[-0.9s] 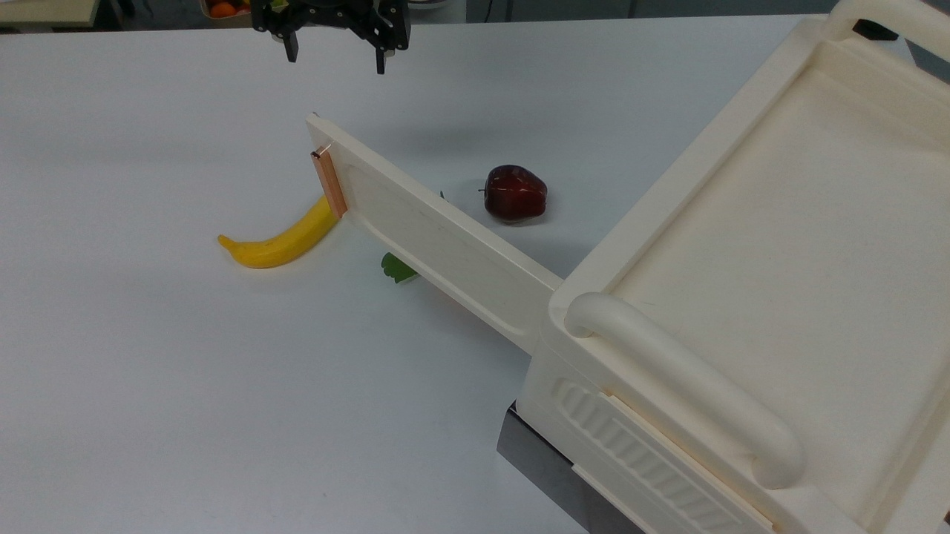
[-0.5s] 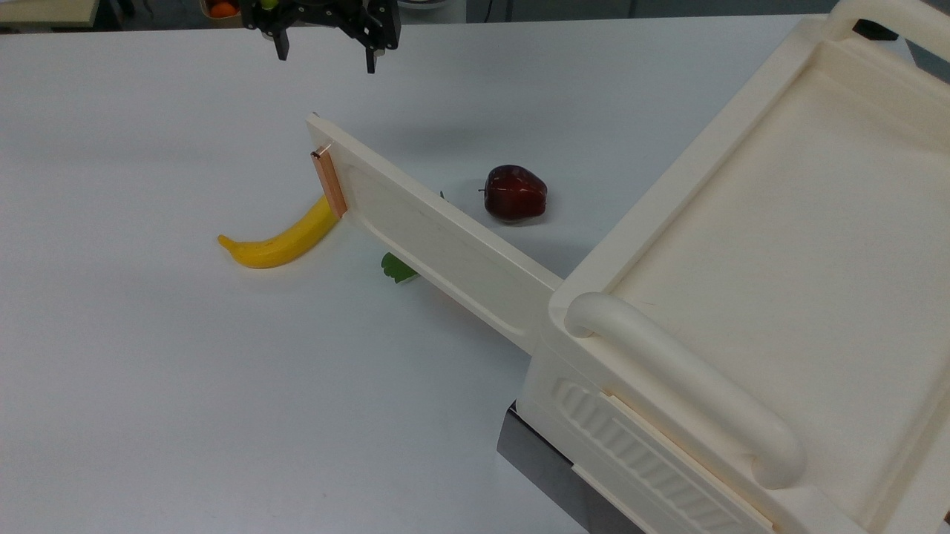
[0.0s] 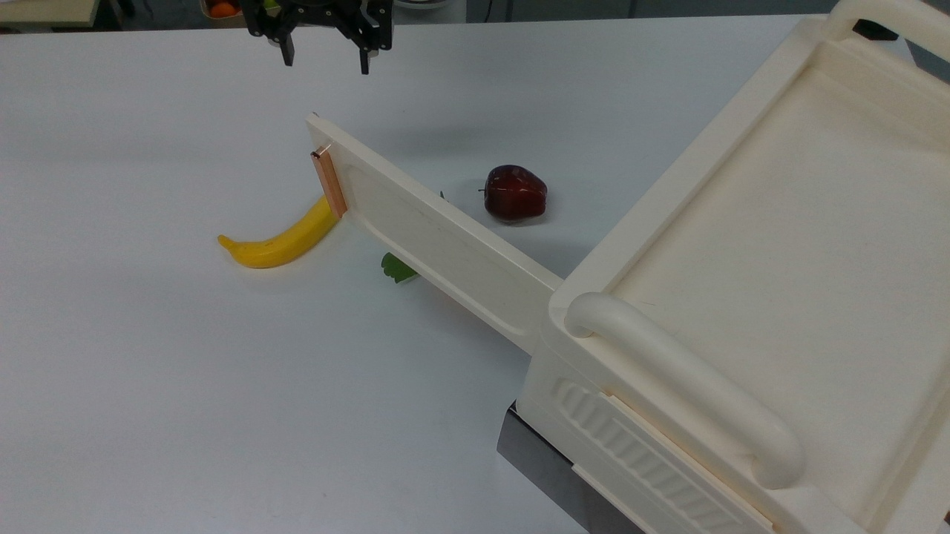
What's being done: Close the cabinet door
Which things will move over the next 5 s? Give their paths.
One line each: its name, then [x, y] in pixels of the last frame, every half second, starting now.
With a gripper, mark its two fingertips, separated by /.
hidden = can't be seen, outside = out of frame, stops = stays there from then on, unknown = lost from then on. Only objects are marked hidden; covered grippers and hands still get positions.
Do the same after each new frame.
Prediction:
cream cabinet door: [435, 237] [435, 237] [435, 237] [435, 237] [435, 237] [450, 237] [483, 226] [534, 198] [611, 177] hidden hidden
gripper: [295, 64]/[366, 72] [331, 74]/[333, 75] [309, 66]/[310, 66] [238, 68]/[239, 68] [234, 134]/[235, 134] [314, 200]/[314, 200] [389, 184]/[390, 184] [453, 148]/[454, 148] [588, 122]/[589, 121] [634, 109]/[635, 109] [543, 118]/[544, 118]

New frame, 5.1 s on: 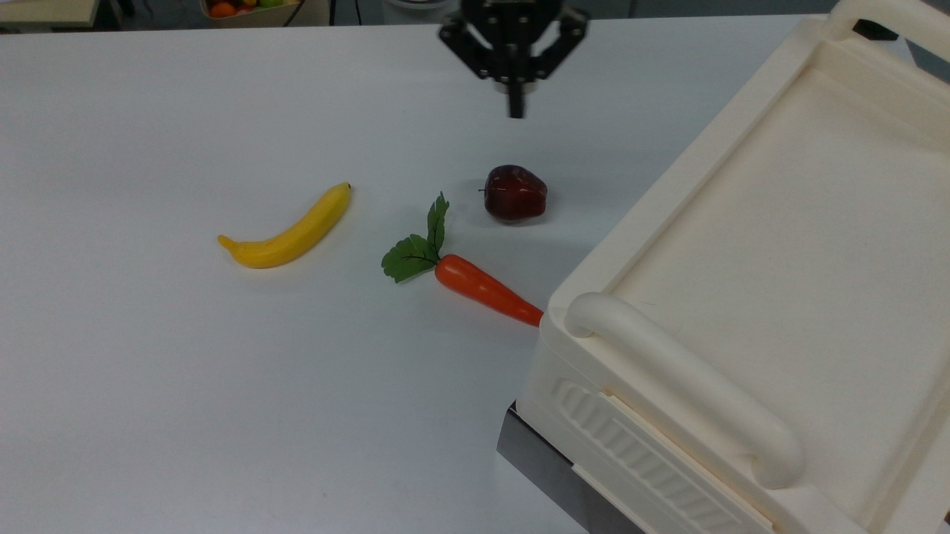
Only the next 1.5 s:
gripper: [523, 115]/[524, 115] [400, 61]/[401, 61] [358, 53]/[365, 53] [286, 33]/[359, 41]

